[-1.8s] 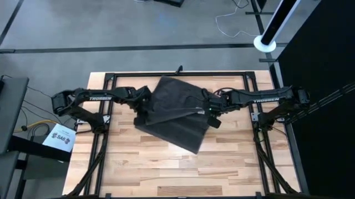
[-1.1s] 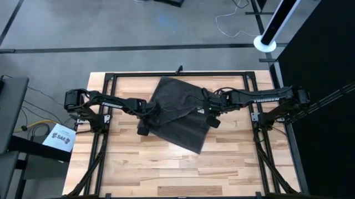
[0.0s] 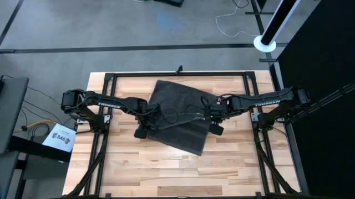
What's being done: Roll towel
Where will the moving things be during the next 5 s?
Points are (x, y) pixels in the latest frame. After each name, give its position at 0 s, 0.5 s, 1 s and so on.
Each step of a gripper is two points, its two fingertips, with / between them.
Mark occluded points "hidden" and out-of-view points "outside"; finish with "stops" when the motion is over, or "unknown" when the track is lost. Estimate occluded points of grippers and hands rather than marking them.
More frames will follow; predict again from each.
dark grey towel: (177, 117) (177, 117) (177, 117) (177, 117) (177, 117) (177, 118) (176, 119) (176, 121) (177, 122) (190, 122) (188, 124)
left gripper: (155, 128)/(157, 125) (155, 128)/(157, 126) (147, 107)/(149, 105) (140, 120)/(142, 118) (142, 128)/(144, 126) (148, 131)/(153, 128) (155, 133)/(161, 129) (158, 127)/(165, 123) (160, 114)/(168, 108) (165, 121)/(172, 115) (165, 115)/(173, 109)
right gripper: (203, 118)/(202, 116) (202, 118)/(201, 116) (211, 108)/(210, 106) (202, 135)/(202, 133) (196, 141)/(195, 138) (199, 135)/(197, 131) (201, 128)/(198, 124) (207, 122)/(205, 117) (199, 119)/(196, 115) (203, 109)/(200, 106) (200, 127)/(196, 122)

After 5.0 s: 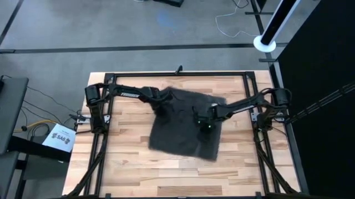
dark grey towel: (188, 124) (192, 119) (191, 116) (191, 114) (189, 114) (185, 114) (181, 114) (182, 114) (186, 113) stops
left gripper: (165, 115)/(173, 109) (165, 119)/(173, 113) (163, 126)/(169, 121) (163, 131)/(168, 127) (162, 132)/(167, 129) (158, 133)/(162, 131) (154, 133)/(158, 131) (152, 139)/(154, 136) (156, 140)/(158, 137) (160, 137)/(164, 133) (166, 127)/(171, 122)
right gripper: (200, 127)/(196, 122) (200, 119)/(196, 114) (202, 116)/(200, 112) (205, 126)/(202, 122) (208, 134)/(205, 130) (210, 136)/(208, 132) (208, 133)/(206, 129) (203, 141)/(201, 137) (210, 140)/(207, 136) (207, 140)/(205, 133) (195, 143)/(194, 132)

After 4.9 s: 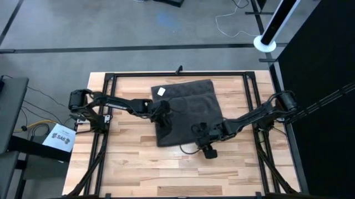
left gripper: (166, 127)/(171, 122) (167, 127)/(172, 122) (162, 132)/(168, 121) (160, 140)/(166, 128) (162, 141)/(166, 134) (161, 138)/(163, 136) (159, 137)/(162, 135) (158, 137)/(161, 135) (158, 137)/(160, 135) (155, 137)/(157, 135) (153, 137)/(155, 135)
right gripper: (196, 143)/(194, 132) (185, 143)/(190, 132) (186, 133)/(187, 126) (187, 127)/(186, 123) (187, 126)/(185, 123) (187, 126)/(186, 123) (191, 129)/(192, 124) (196, 136)/(203, 129) (198, 138)/(210, 130) (205, 137)/(210, 129) (207, 135)/(209, 129)

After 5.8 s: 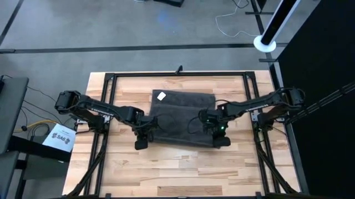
dark grey towel: (183, 119) (183, 120) (183, 121) (183, 121) (183, 121) (183, 120) (184, 119) (185, 118) (186, 117) (188, 114) (189, 113)
left gripper: (152, 137)/(154, 135) (152, 137)/(154, 135) (152, 137)/(154, 135) (152, 137)/(154, 135) (151, 138)/(153, 135) (151, 137)/(153, 135) (151, 135)/(153, 133) (152, 133)/(154, 131) (153, 130)/(155, 127) (155, 123)/(157, 121) (156, 120)/(158, 118)
right gripper: (206, 132)/(207, 128) (207, 139)/(209, 133) (208, 145)/(211, 138) (205, 150)/(213, 141) (206, 153)/(214, 143) (207, 148)/(214, 139) (207, 142)/(212, 135) (207, 135)/(210, 131) (207, 129)/(209, 126) (208, 124)/(210, 121) (209, 122)/(212, 119)

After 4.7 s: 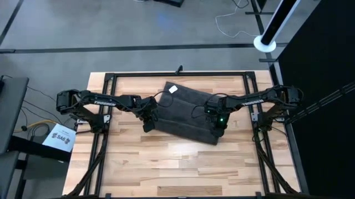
dark grey towel: (189, 113) (189, 113) (189, 113) (190, 113) (191, 114) (192, 115) (192, 116) (191, 117) (191, 118) (189, 120) (188, 122)
left gripper: (155, 121)/(158, 118) (156, 120)/(158, 118) (156, 120)/(158, 117) (157, 117)/(160, 115) (156, 112)/(159, 110) (156, 115)/(159, 112) (155, 116)/(159, 113) (156, 116)/(160, 113) (161, 118)/(166, 114) (160, 124)/(165, 119) (157, 130)/(163, 125)
right gripper: (209, 122)/(211, 119) (207, 120)/(209, 117) (199, 116)/(200, 112) (199, 119)/(200, 115) (199, 120)/(200, 116) (199, 122)/(200, 118) (199, 124)/(200, 120) (199, 125)/(200, 122) (198, 128)/(199, 124) (199, 127)/(200, 123) (201, 126)/(202, 122)

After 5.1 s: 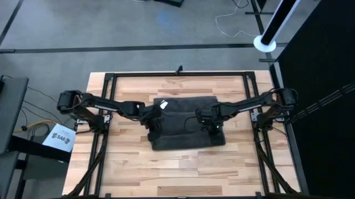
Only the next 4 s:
left gripper: (156, 132)/(162, 127) (158, 134)/(165, 123) (160, 139)/(166, 123) (158, 140)/(164, 125) (150, 140)/(156, 125) (155, 140)/(162, 127) (157, 140)/(163, 128) stops
right gripper: (202, 126)/(202, 122) (198, 127)/(199, 122) (188, 148)/(196, 139) (177, 156)/(190, 142) (183, 145)/(191, 133) (180, 134)/(184, 127) (179, 132)/(182, 126) stops

